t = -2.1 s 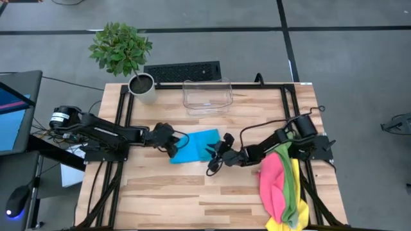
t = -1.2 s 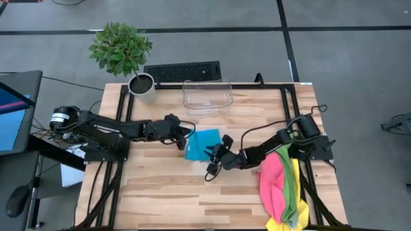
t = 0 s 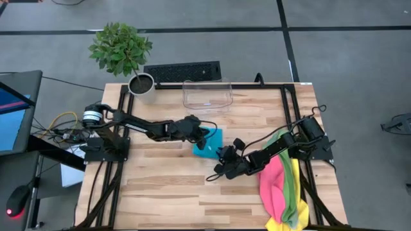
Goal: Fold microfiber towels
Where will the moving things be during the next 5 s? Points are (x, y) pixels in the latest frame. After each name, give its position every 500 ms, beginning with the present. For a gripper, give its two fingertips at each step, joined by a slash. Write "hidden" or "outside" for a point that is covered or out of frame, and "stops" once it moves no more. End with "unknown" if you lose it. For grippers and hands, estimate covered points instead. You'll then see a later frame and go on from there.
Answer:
robot's left gripper: (209, 132)/(209, 132) (216, 129)/(216, 129) (216, 131)/(216, 131) (219, 133)/(219, 134) (220, 132)/(222, 136) (201, 130)/(203, 134) (201, 133)/(203, 137) (204, 131)/(207, 134) (206, 132)/(209, 135) (207, 131)/(210, 135) (203, 146)/(204, 148)
robot's right gripper: (215, 151)/(218, 147) (219, 151)/(222, 147) (219, 150)/(222, 147) (219, 150)/(222, 147) (221, 148)/(224, 144) (214, 150)/(217, 146) (218, 141)/(220, 138) (218, 135)/(220, 133) (212, 137)/(213, 136) (211, 152)/(213, 151) (212, 152)/(213, 150)

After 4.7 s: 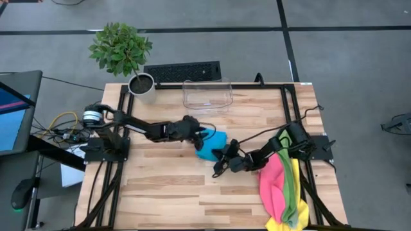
robot's left gripper: (207, 130)/(209, 135) (202, 149)/(203, 150) (204, 150)/(204, 150) (202, 148)/(202, 148) (203, 148)/(203, 149) (204, 146)/(206, 153) stops
robot's right gripper: (212, 152)/(213, 150) (212, 151)/(213, 150) (214, 144)/(215, 143) (217, 146)/(218, 146) (217, 145)/(218, 144) (212, 159)/(214, 154) (212, 166)/(214, 159) (213, 164)/(215, 157) (215, 161)/(216, 160) (217, 160)/(217, 160) (221, 157)/(221, 156)

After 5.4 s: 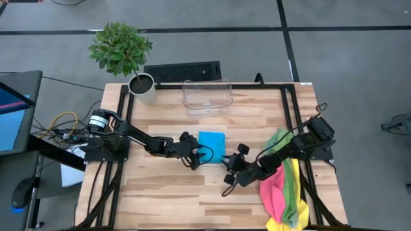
blue microfiber towel: (211, 147) (214, 146) (218, 145) (230, 137) (237, 133) (237, 133) (237, 133) (238, 133) (239, 132) (249, 121) (250, 122)
robot's left gripper: (203, 147)/(205, 154) (202, 146)/(205, 153) (201, 145)/(204, 152) (201, 145)/(204, 152) (201, 145)/(204, 152) (199, 136)/(202, 143) (192, 122)/(194, 124) (193, 109)/(193, 109) (195, 115)/(195, 115) (200, 123)/(200, 124) (203, 135)/(204, 141)
robot's right gripper: (220, 160)/(222, 156) (212, 160)/(215, 154) (217, 159)/(219, 154) (232, 148)/(236, 144) (245, 127)/(249, 124) (233, 131)/(237, 128) (239, 132)/(243, 129) (237, 127)/(241, 124) (236, 134)/(240, 131) (245, 122)/(249, 119) (265, 151)/(271, 146)

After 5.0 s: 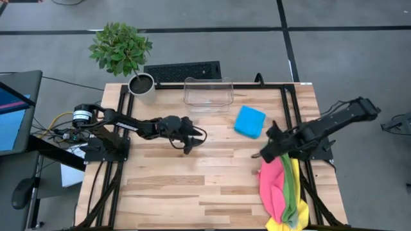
bright green microfiber towel: (286, 176) (286, 176) (286, 176) (286, 176) (286, 175) (286, 175) (285, 174) (280, 170) (275, 167) (274, 169) (274, 171)
robot's left gripper: (203, 135)/(204, 141) (202, 132)/(204, 141) (202, 132)/(204, 140) (202, 133)/(204, 141) (202, 133)/(204, 141) (201, 133)/(203, 142) (201, 133)/(203, 141) (208, 130)/(209, 139) (219, 130)/(218, 141) (237, 135)/(237, 147) (243, 138)/(243, 149)
robot's right gripper: (265, 151)/(271, 146) (275, 156)/(281, 149) (276, 152)/(281, 145) (277, 148)/(278, 147) (274, 152)/(279, 147) (273, 155)/(279, 146) (276, 148)/(276, 147) (266, 135)/(266, 134) (259, 140)/(259, 140) (259, 144)/(259, 143) (260, 148)/(260, 148)

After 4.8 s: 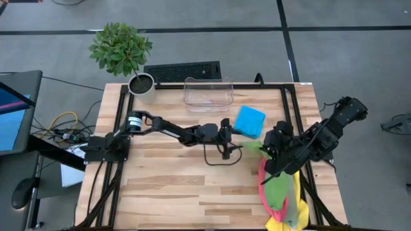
bright green microfiber towel: (274, 171) (273, 170) (258, 160) (217, 128) (210, 124) (203, 121) (198, 125) (202, 147) (201, 151) stops
robot's left gripper: (243, 136)/(243, 147) (243, 140)/(243, 143) (223, 135)/(223, 135) (176, 96)/(176, 96) (169, 95)/(169, 95) (164, 76)/(164, 76) (167, 124)/(167, 124) (165, 156)/(165, 156) (172, 144)/(172, 144) (175, 141)/(175, 141) (176, 138)/(176, 138)
robot's right gripper: (260, 148)/(260, 148) (259, 147)/(260, 147) (255, 145)/(255, 144) (244, 116)/(245, 116) (230, 107)/(230, 106) (228, 93)/(228, 92) (217, 137)/(217, 137) (221, 173)/(221, 173) (224, 160)/(225, 160) (226, 161)/(226, 160) (228, 160)/(228, 159)

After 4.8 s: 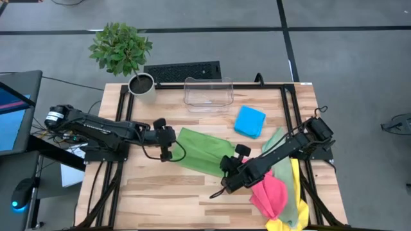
robot's left gripper: (176, 140)/(176, 140) (179, 135)/(179, 135) (181, 130)/(182, 132) (185, 127)/(186, 137) (185, 142)/(185, 152) (184, 141)/(184, 151) (184, 141)/(184, 151) (184, 141)/(184, 151) (187, 143)/(187, 152) (185, 148)/(185, 158) (185, 149)/(184, 158)
robot's right gripper: (227, 162)/(227, 162) (231, 160)/(232, 158) (233, 159)/(236, 155) (233, 154)/(238, 147) (227, 146)/(231, 139) (226, 142)/(229, 137) (226, 140)/(226, 139) (232, 147)/(232, 147) (237, 149)/(237, 148) (238, 149)/(239, 148) (235, 157)/(239, 149)

